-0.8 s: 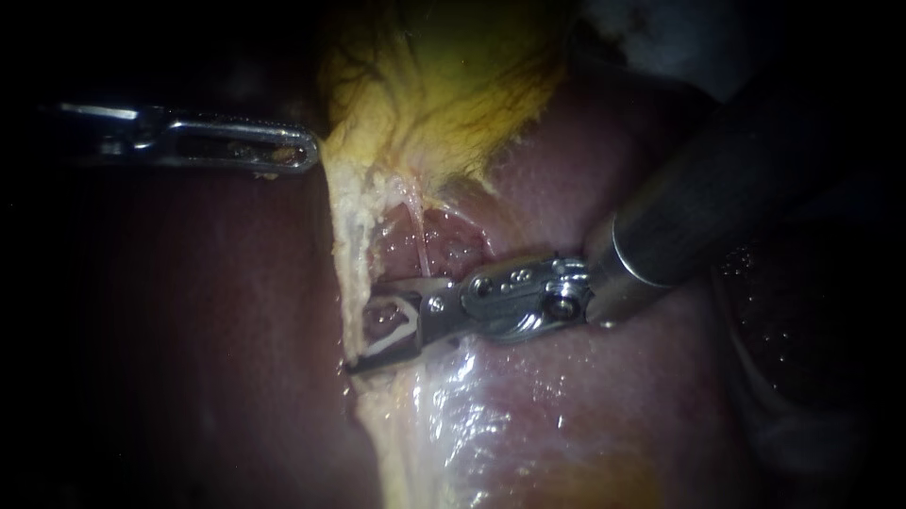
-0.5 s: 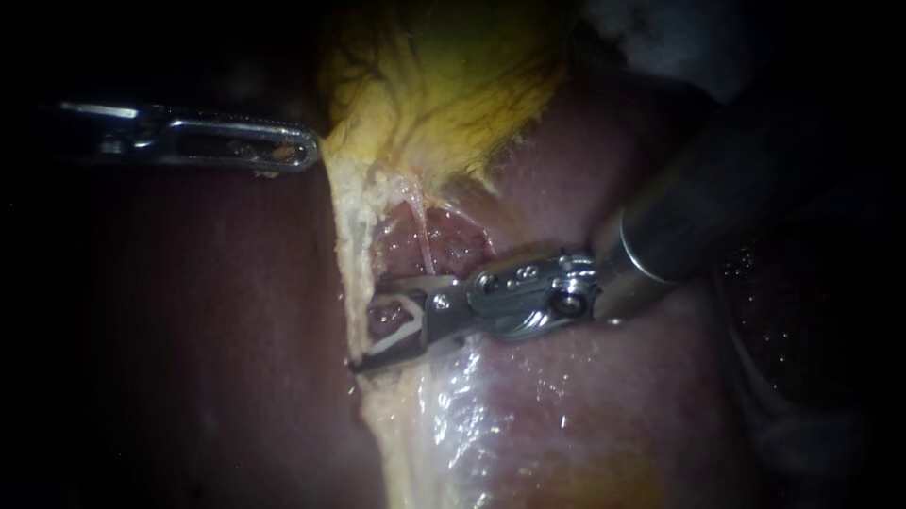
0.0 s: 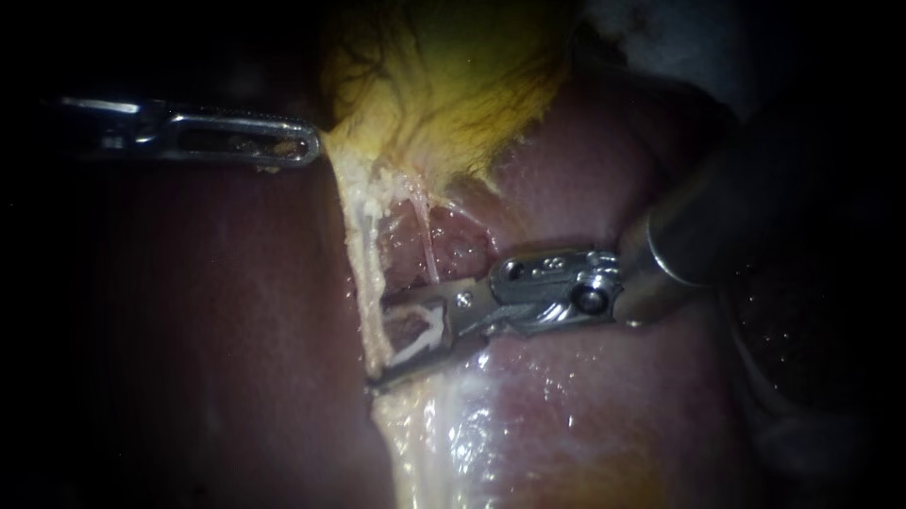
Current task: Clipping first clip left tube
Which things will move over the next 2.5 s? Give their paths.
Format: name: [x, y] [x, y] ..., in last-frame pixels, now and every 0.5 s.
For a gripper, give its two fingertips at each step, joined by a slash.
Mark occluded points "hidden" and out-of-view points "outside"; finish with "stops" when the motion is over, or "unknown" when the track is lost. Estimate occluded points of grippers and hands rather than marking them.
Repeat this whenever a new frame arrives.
white surgical clip: [409, 336] [403, 355] [402, 366] [402, 375] [400, 381] [395, 382]
thick cream-colored duct: [374, 322] [392, 324] [389, 325] stops
right gripper: [369, 311]/[368, 387] [361, 346]/[369, 410] [355, 360]/[379, 422] [352, 373]/[387, 432] [350, 386]/[374, 429] [344, 394]/[351, 416]

